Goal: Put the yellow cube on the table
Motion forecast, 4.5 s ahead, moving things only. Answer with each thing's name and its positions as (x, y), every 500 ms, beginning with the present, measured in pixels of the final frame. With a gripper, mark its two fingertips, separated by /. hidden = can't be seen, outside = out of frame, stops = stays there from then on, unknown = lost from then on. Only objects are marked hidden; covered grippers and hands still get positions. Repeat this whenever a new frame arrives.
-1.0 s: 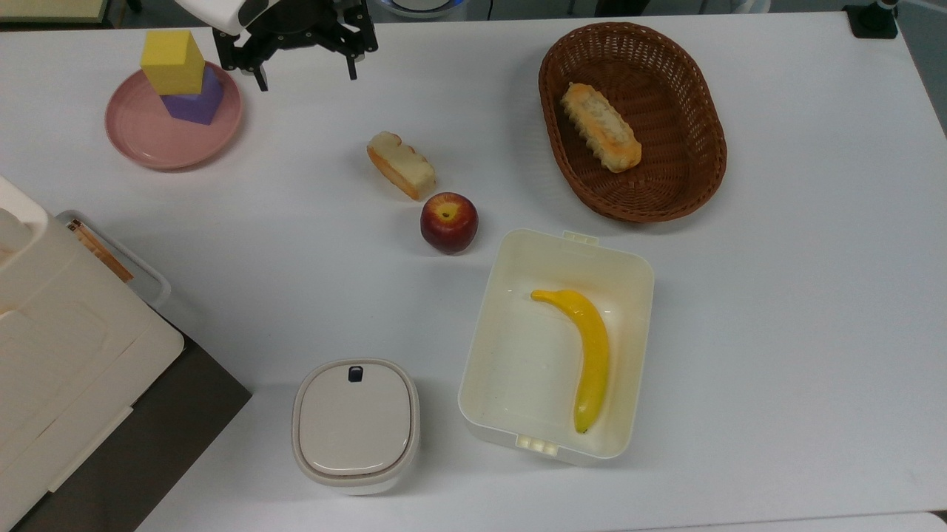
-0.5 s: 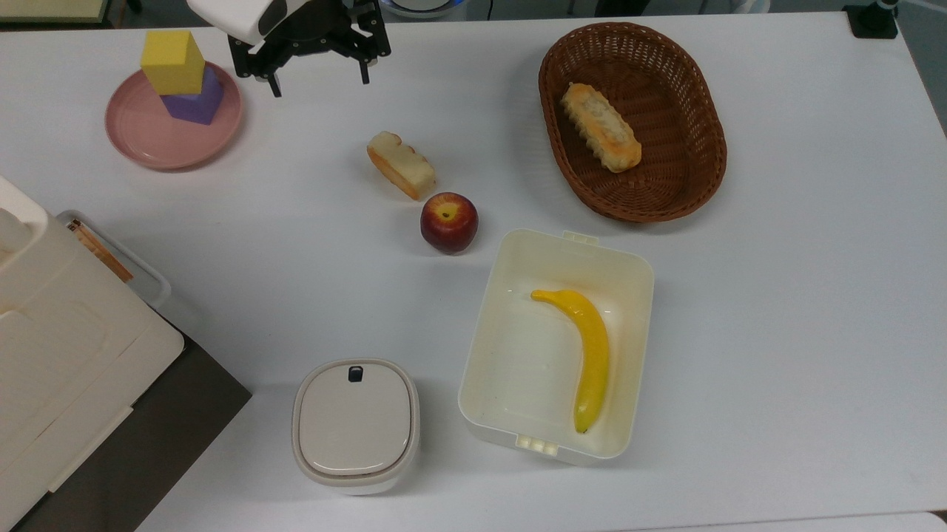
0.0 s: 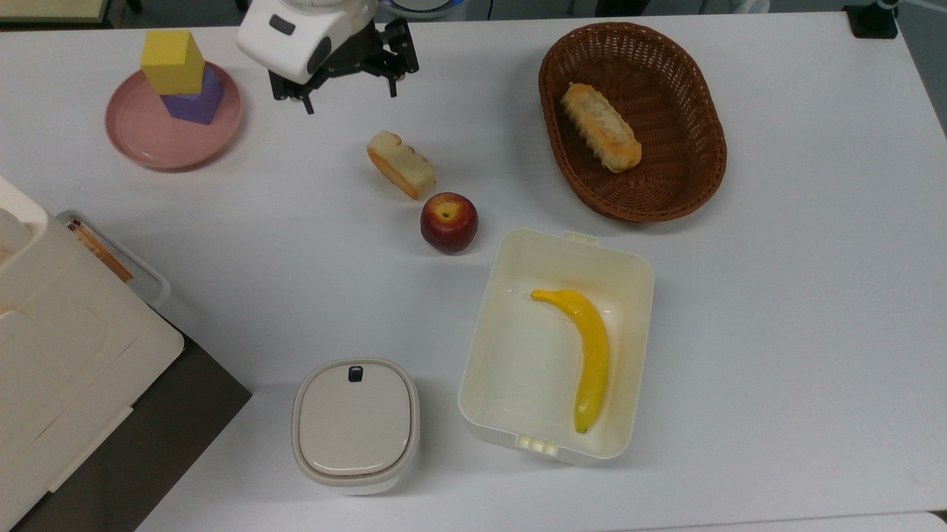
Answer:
yellow cube: (173, 62) (173, 62) (173, 62) (173, 62) (173, 62) (173, 62) (173, 62) (173, 62) (180, 74) (256, 152)
gripper: (312, 105)/(387, 90) (333, 133)/(402, 116) (339, 145)/(406, 128) (213, 60)/(288, 58) (134, 9)/(215, 14) (125, 12)/(196, 14) (126, 39)/(191, 35) (149, 62)/(192, 58) (157, 66)/(196, 60) (251, 151)/(291, 148)

